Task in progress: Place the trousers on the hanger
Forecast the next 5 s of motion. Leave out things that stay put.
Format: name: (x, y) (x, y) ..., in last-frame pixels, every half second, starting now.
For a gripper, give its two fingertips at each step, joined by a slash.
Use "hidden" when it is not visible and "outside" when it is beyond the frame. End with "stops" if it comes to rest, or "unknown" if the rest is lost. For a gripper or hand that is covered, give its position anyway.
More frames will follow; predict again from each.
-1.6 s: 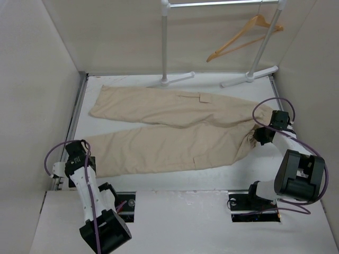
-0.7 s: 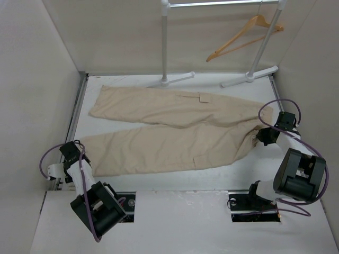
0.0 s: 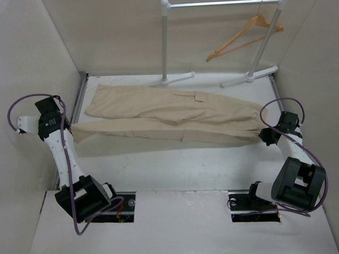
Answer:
beige trousers: (169, 115) (171, 110) (173, 104) (174, 102) (174, 103) (174, 103) (174, 101) (174, 105) (174, 128) (173, 130) (173, 130)
robot's left gripper: (60, 128)/(60, 127) (70, 102)/(70, 101) (79, 81)/(79, 80) (84, 86)/(89, 73) (88, 120)/(93, 105) (97, 111)/(98, 97) (97, 103)/(97, 100) (89, 117)/(89, 116) (85, 144)/(86, 139) (99, 134)/(105, 119) (122, 146)/(133, 134)
robot's right gripper: (261, 136)/(261, 136) (271, 114)/(271, 114) (265, 97)/(265, 97) (262, 93)/(265, 99) (260, 102)/(260, 102) (255, 116)/(259, 126) (254, 115)/(254, 118) (263, 119)/(263, 119) (268, 136)/(269, 138) (265, 134)/(268, 147) (261, 134)/(263, 142)

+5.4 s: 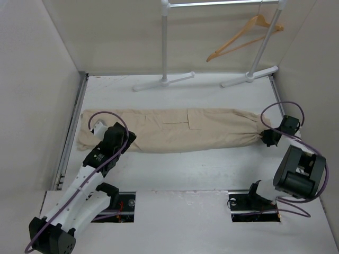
beige trousers: (173, 130) (198, 132) (196, 132) (177, 132) (167, 135) (157, 138) (153, 139) stops
robot's left gripper: (122, 145)/(133, 133) (138, 127)/(151, 117) (108, 123)/(119, 110) (94, 129)/(102, 114) (88, 138)/(96, 121) (107, 138)/(122, 127) (98, 147)/(108, 134) (150, 115)/(163, 109) (179, 114)/(192, 111) stops
robot's right gripper: (262, 135)/(262, 136) (297, 101)/(297, 101) (226, 79)/(226, 79) (136, 103)/(138, 104) (119, 128)/(132, 127) (154, 91)/(154, 91) (208, 128)/(213, 128) (198, 139)/(201, 140) (197, 141)/(200, 142) (199, 143)/(199, 143) (198, 144)/(202, 146)

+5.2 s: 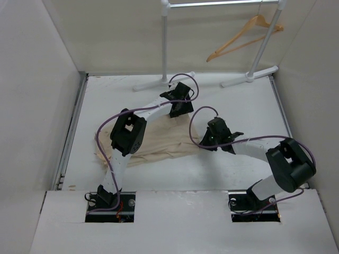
beige trousers: (153, 139) (155, 139) (156, 140) (156, 141) (156, 142) stops
wooden hanger: (248, 36) (248, 36) (248, 36) (248, 36) (248, 36) (248, 36) (248, 36) (248, 36) (248, 36) (247, 34) (245, 30)
robot's left gripper: (179, 115)/(190, 112) (179, 115)/(190, 111) (181, 116)/(194, 111) (168, 118)/(183, 113) (133, 157)/(145, 147) (126, 152)/(137, 140) (118, 150)/(120, 147) (116, 142)/(123, 131) (123, 143)/(132, 132) stops
robot's right gripper: (200, 145)/(200, 146) (203, 149)/(203, 149) (205, 156)/(209, 158) (204, 145)/(210, 148) (203, 153)/(203, 153) (209, 159)/(212, 161) (214, 111)/(214, 111) (235, 41)/(242, 47) (227, 36)/(234, 43) (218, 43)/(221, 46) (217, 45)/(219, 47)

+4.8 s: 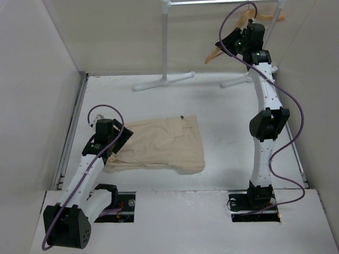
wooden hanger: (245, 31) (246, 28) (226, 46) (204, 71) (201, 110) (206, 123) (199, 130) (200, 140) (203, 141) (201, 140) (185, 142)
robot's left gripper: (123, 143)/(132, 132) (123, 140)/(132, 130) (126, 132)/(135, 123) (139, 101)/(151, 92) (182, 104)/(197, 101) (196, 114)/(206, 114) (194, 122)/(196, 121) (193, 130)/(195, 129) (196, 136)/(198, 134) (192, 136)/(194, 134) (178, 136)/(180, 135)
robot's right gripper: (217, 44)/(219, 47) (216, 43)/(218, 45) (201, 60)/(203, 62) (187, 89)/(190, 90) (188, 136)/(191, 136) (192, 144)/(195, 145) (203, 143)/(207, 145) (204, 142)/(206, 143) (199, 140)/(204, 142) (197, 140)/(197, 141) (204, 130)/(204, 130)

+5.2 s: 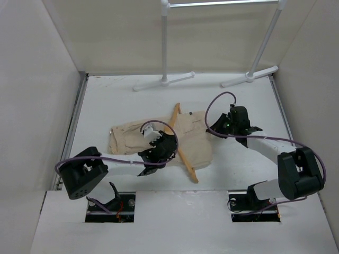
beige trousers: (165, 142) (172, 140) (176, 137) (187, 126) (190, 127) (189, 128) (190, 124) (203, 105) (221, 77) (226, 66) (229, 65)
wooden hanger: (178, 143) (163, 146) (167, 138) (177, 116) (185, 115) (188, 118) (190, 116) (202, 89) (222, 49) (232, 38) (237, 38)
robot's left gripper: (172, 137)/(174, 135) (158, 139)/(160, 138) (162, 130)/(165, 129) (177, 96)/(180, 96) (188, 102)/(192, 103) (189, 99)/(192, 100) (185, 94)/(195, 95) (150, 84)/(175, 79) (107, 115)/(129, 106) (108, 144)/(126, 133) (111, 149)/(129, 138)
robot's right gripper: (207, 130)/(207, 130) (213, 129)/(213, 129) (213, 129)/(216, 132) (216, 118)/(220, 119) (184, 124)/(191, 123) (174, 129)/(180, 128) (174, 130)/(176, 130) (184, 114)/(186, 115) (200, 55)/(202, 58) (209, 43)/(210, 46) (214, 39)/(214, 42)

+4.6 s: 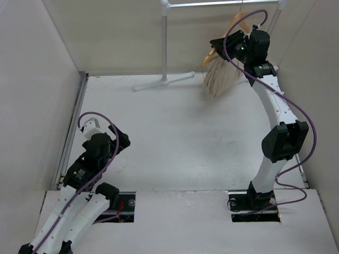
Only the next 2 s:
robot's left gripper: (109, 146)/(127, 135) (111, 149)/(129, 138) (112, 150)/(129, 139) (115, 145)/(133, 133) (134, 144)/(153, 136)
robot's right gripper: (211, 42)/(212, 45) (213, 41)/(214, 44) (212, 41)/(215, 52) (230, 59)/(235, 69) (238, 129)/(241, 132)

